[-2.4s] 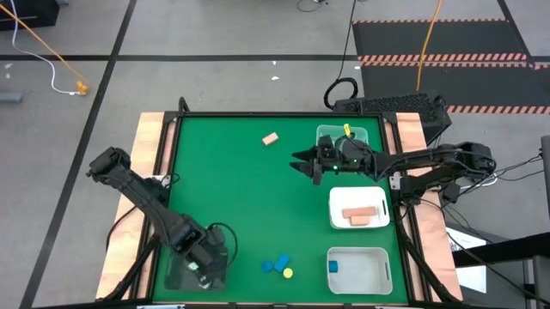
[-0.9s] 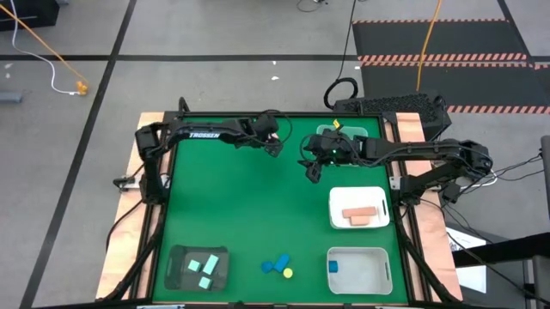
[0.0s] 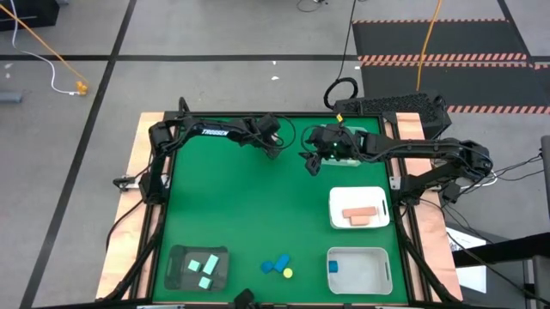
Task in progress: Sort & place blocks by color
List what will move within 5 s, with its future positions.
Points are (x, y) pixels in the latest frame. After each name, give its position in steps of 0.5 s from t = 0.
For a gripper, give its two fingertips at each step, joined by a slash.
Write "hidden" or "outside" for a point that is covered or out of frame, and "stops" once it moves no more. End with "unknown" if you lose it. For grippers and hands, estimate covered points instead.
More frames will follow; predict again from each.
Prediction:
pink rectangular block: hidden hidden (290, 149) (295, 156) (295, 157) (296, 159) (299, 162) (311, 172) (352, 207) (353, 211) (342, 208)
robot's left gripper: (267, 139)/(271, 144) (272, 137)/(276, 141) (285, 152)/(288, 158) (297, 156)/(301, 163) (290, 158)/(294, 164) (291, 161)/(295, 168) (291, 163)/(295, 169) (288, 163)/(297, 179) (273, 206)/(277, 219) (264, 245)/(265, 260) (261, 261)/(261, 277)
robot's right gripper: (298, 153)/(305, 142) (297, 151)/(306, 145) (296, 153)/(305, 150) (290, 161)/(296, 159) (292, 164)/(297, 162) (294, 164)/(297, 163) (295, 163)/(296, 162) (309, 171)/(311, 170) (356, 210)/(357, 209) (360, 213)/(362, 210) (350, 210)/(355, 201)

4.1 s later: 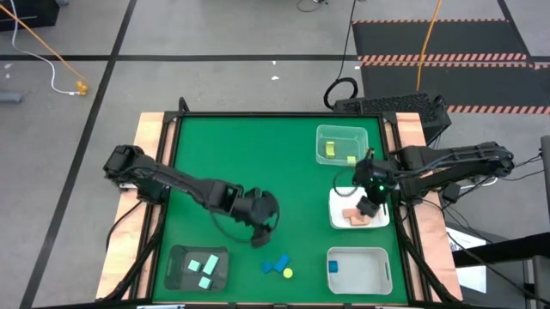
pink rectangular block: (361, 214) (351, 211) (340, 208) (334, 206) stops
blue cube: (266, 267) (266, 267) (266, 267) (266, 267) hidden hidden hidden (304, 196) hidden hidden hidden
robot's left gripper: (272, 216)/(275, 229) (263, 250)/(264, 266) (263, 260)/(264, 276) (267, 259)/(269, 274) (263, 255)/(266, 269) (265, 249)/(267, 256) (291, 210)/(294, 218) (304, 190)/(307, 199) (306, 186)/(309, 194) (303, 187)/(306, 195) (299, 185)/(308, 205)
robot's right gripper: (362, 215)/(363, 213) (358, 211)/(361, 207) (347, 209)/(353, 199) (343, 210)/(348, 200) (339, 213)/(343, 203) (331, 216)/(337, 208) (315, 212)/(318, 206) (308, 198)/(309, 194) (295, 192)/(297, 190) (295, 190)/(295, 189) (303, 194)/(304, 193)

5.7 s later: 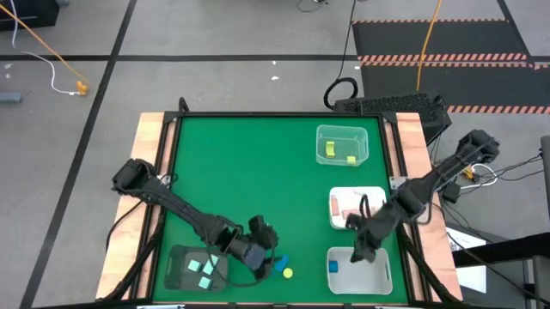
long blue block: (281, 263) (281, 263) (281, 263) (281, 263) (282, 259) (287, 248) (294, 230) (302, 220) (307, 211) (307, 208) (316, 214)
robot's left gripper: (278, 239)/(282, 258) (270, 256)/(274, 275) (274, 259)/(278, 277) (278, 257)/(282, 275) (278, 251)/(282, 268) (282, 247)/(284, 254) (290, 227)/(293, 235) (297, 220)/(300, 228) (301, 209)/(304, 218) (300, 206)/(303, 215) (298, 205)/(306, 224)
robot's right gripper: (353, 262)/(353, 260) (357, 273)/(357, 269) (357, 277)/(356, 265) (356, 276)/(355, 264) (355, 276)/(355, 264) (353, 274)/(355, 264) (334, 250)/(337, 243) (311, 219)/(314, 215) (302, 212)/(304, 209) (302, 205)/(302, 204) (310, 208)/(311, 208)

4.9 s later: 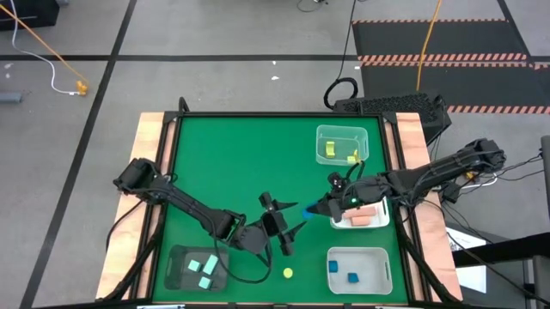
long blue block: (311, 210) (336, 233) (359, 269) (359, 273) (348, 268) (342, 265) stops
yellow cylinder: (288, 273) (288, 273) (288, 273) (288, 273) (288, 272) (288, 270) (290, 266) (296, 253) (302, 216) (302, 208) (306, 196)
robot's left gripper: (298, 203)/(306, 221) (290, 229)/(297, 248) (281, 260)/(284, 280) (281, 261)/(284, 281) (287, 265)/(287, 285) (289, 259)/(290, 278) (294, 267)/(294, 276) (299, 250)/(300, 259) (303, 209)/(306, 217) (302, 199)/(305, 206) (306, 185)/(309, 192)
robot's right gripper: (306, 209)/(307, 208) (333, 234)/(333, 234) (357, 272)/(357, 270) (357, 276)/(357, 273) (357, 279)/(357, 270) (356, 280)/(357, 271) (357, 280)/(356, 271) (357, 276)/(357, 267) (327, 231)/(325, 221) (315, 206)/(312, 195) (308, 208)/(305, 194)

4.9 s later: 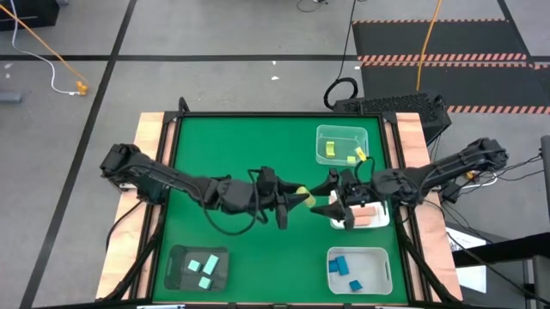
yellow cylinder: (306, 197) (305, 195) (307, 187) (310, 180) (324, 165) (337, 151) hidden hidden hidden hidden (346, 142)
robot's left gripper: (305, 187)/(308, 194) (305, 187)/(308, 193) (305, 188)/(309, 194) (295, 172)/(303, 190) (264, 135)/(272, 156) (215, 109)/(227, 130) (196, 114)/(207, 130) (180, 126)/(187, 142) (196, 145)/(201, 160) (218, 164)/(220, 180) (221, 171)/(222, 187)
robot's right gripper: (312, 209)/(308, 194) (302, 204)/(299, 191) (301, 201)/(300, 195) (305, 190)/(305, 186) (321, 157)/(325, 154) (333, 145)/(337, 143) (330, 146)/(342, 143) (329, 136)/(341, 132) (329, 130)/(337, 123) (326, 139)/(331, 131) (338, 153)/(338, 141)

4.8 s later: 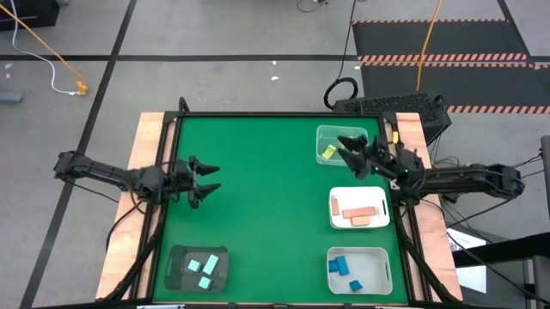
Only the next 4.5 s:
robot's right gripper: (338, 148)/(338, 137) (338, 156)/(338, 146) (337, 158)/(337, 147) (336, 158)/(337, 147) (342, 156)/(342, 143) (364, 150)/(361, 136) (374, 149)/(370, 134) stops

